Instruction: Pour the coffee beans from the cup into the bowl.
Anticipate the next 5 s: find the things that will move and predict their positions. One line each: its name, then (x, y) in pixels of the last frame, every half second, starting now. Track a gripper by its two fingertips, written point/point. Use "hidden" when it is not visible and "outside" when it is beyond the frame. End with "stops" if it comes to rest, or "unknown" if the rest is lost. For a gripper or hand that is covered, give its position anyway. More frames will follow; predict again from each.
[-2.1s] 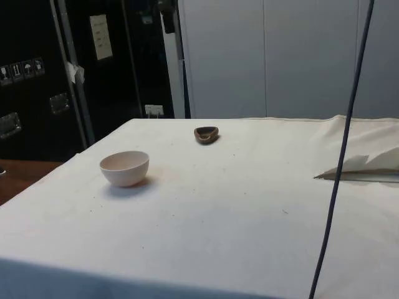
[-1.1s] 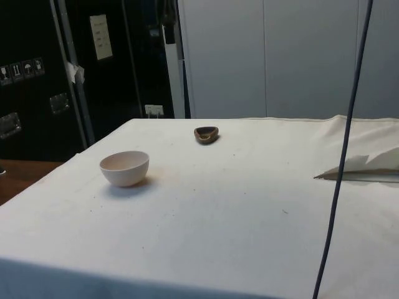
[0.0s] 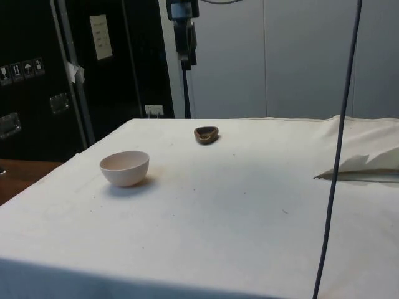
gripper: (186, 69)/(193, 64) (195, 81)/(200, 76) (199, 90)/(203, 84) (202, 99)/(205, 93) (205, 107)/(207, 100) (208, 115)/(209, 108) (208, 123)/(209, 117) (208, 130)/(209, 123) (209, 132)/(210, 125) stops

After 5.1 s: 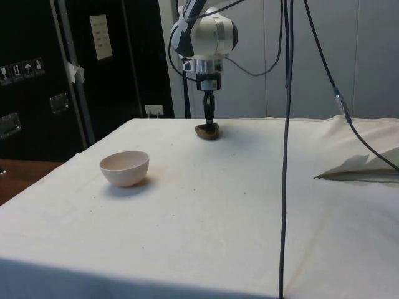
small brown cup: (207, 131) (207, 131) (203, 129) (196, 125) (189, 120) (182, 115) (178, 107) (176, 101) (173, 96) (169, 93) (165, 96)
gripper: (210, 129)/(211, 127) (210, 129)/(211, 127) (206, 127)/(207, 125) (200, 123)/(201, 121) (193, 118)/(194, 117) (187, 112)/(188, 110) (183, 104)/(184, 102) (180, 98)/(181, 96) (178, 93)/(179, 91) (173, 90)/(175, 88) (169, 92)/(171, 90)

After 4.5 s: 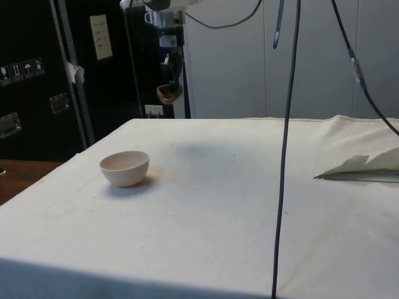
small brown cup: (169, 93) (165, 96) (161, 97) (156, 100) (150, 102) (146, 104) (145, 107) (142, 109) (138, 110) (134, 114) (131, 116)
coffee beans: (167, 95) (163, 98) (159, 100) (153, 103) (147, 106) (143, 109) (142, 111) (138, 113) (135, 115) (131, 120) (128, 122)
gripper: (173, 90)/(175, 88) (169, 92)/(171, 90) (165, 93)/(167, 92) (160, 95)/(162, 94) (155, 97)/(157, 95) (151, 99)/(153, 97) (150, 100)/(152, 98) (147, 102)/(149, 100) (144, 103)/(146, 101) (140, 105)/(142, 103) (137, 106)/(138, 104)

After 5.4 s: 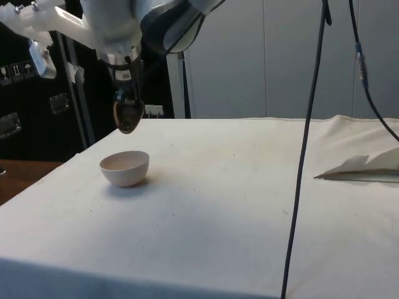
small brown cup: (128, 116) (126, 114) (122, 111) (118, 109) (114, 106) (113, 103) (112, 100) (113, 97) (116, 97) hidden hidden
coffee beans: (127, 123) (125, 122) (122, 121) (118, 120) (120, 152) (129, 159) (134, 164) hidden hidden hidden hidden
gripper: (134, 106)/(136, 104) (132, 103)/(133, 102) (128, 100)/(130, 98) (123, 97)/(125, 95) (120, 93)/(122, 92) (119, 90)/(120, 89) (118, 87)/(120, 86) (119, 84)/(121, 83) (122, 84)/(124, 84) (124, 86)/(126, 86) (125, 87)/(127, 87)

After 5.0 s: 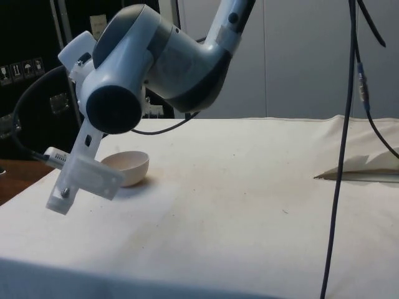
small brown cup: hidden hidden hidden hidden (127, 93) (131, 92) (137, 93) (142, 97) (147, 103) (153, 109) (159, 115)
gripper: (125, 87)/(127, 87) (126, 85)/(128, 85) (128, 83)/(129, 83) (130, 82)/(132, 82) (132, 81)/(134, 81) (137, 81)/(138, 80) (142, 82)/(144, 80) (148, 86)/(150, 85) (153, 92)/(155, 90) (159, 98)/(161, 97) (165, 105)/(166, 103)

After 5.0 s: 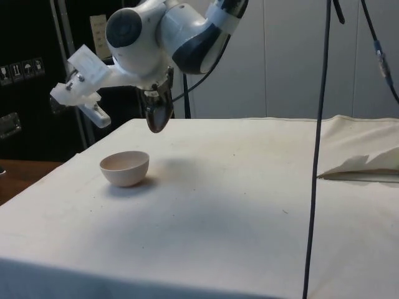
small brown cup: (159, 115) (165, 118) (169, 120) (173, 120) (176, 122) (176, 125) (177, 128) (179, 131) (180, 134) (183, 136) (185, 138)
gripper: (165, 105)/(166, 103) (170, 108)/(172, 106) (175, 111)/(177, 109) (178, 111)/(180, 109) (181, 113)/(183, 111) (182, 117)/(184, 115) (183, 121)/(185, 119) (185, 124)/(187, 122) (186, 128)/(188, 126) (189, 130)/(190, 128) (191, 133)/(193, 131)

